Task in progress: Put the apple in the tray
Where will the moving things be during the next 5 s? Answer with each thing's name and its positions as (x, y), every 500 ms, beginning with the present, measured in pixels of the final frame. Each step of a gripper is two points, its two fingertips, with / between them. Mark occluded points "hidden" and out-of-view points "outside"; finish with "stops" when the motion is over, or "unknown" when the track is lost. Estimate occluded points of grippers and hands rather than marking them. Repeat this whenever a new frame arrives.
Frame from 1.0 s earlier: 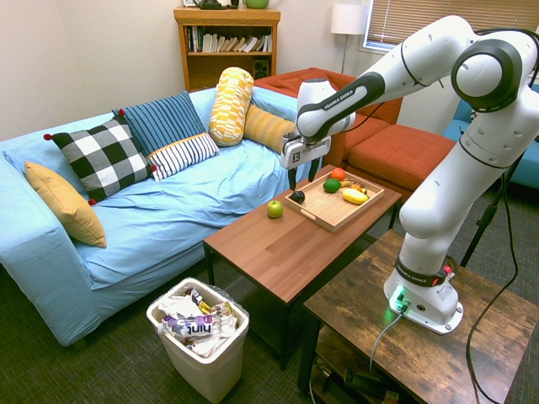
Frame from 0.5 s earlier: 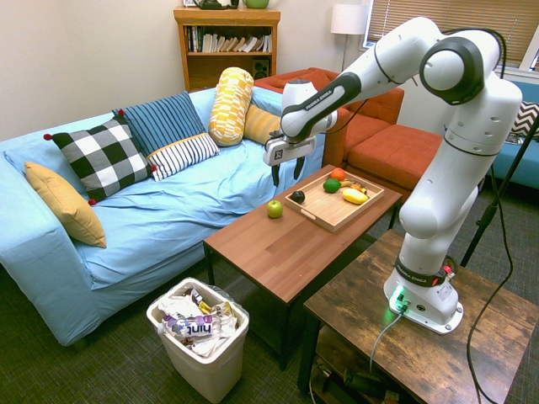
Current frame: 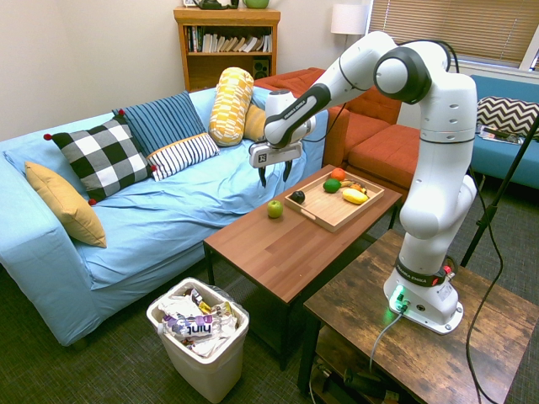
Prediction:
green apple: (275, 210) (275, 210) (275, 210) (275, 210) (275, 210) (274, 209) (274, 208) (274, 205) (292, 182) (320, 187) (327, 197)
robot gripper: (264, 188)/(285, 182) (262, 193)/(282, 188) (263, 199)/(282, 194) (263, 204)/(282, 200) (265, 208)/(284, 203) (266, 211)/(284, 206) (266, 211)/(283, 207) (267, 209)/(283, 205) (284, 186)/(300, 183) (312, 190)/(329, 188) (319, 201)/(334, 199)

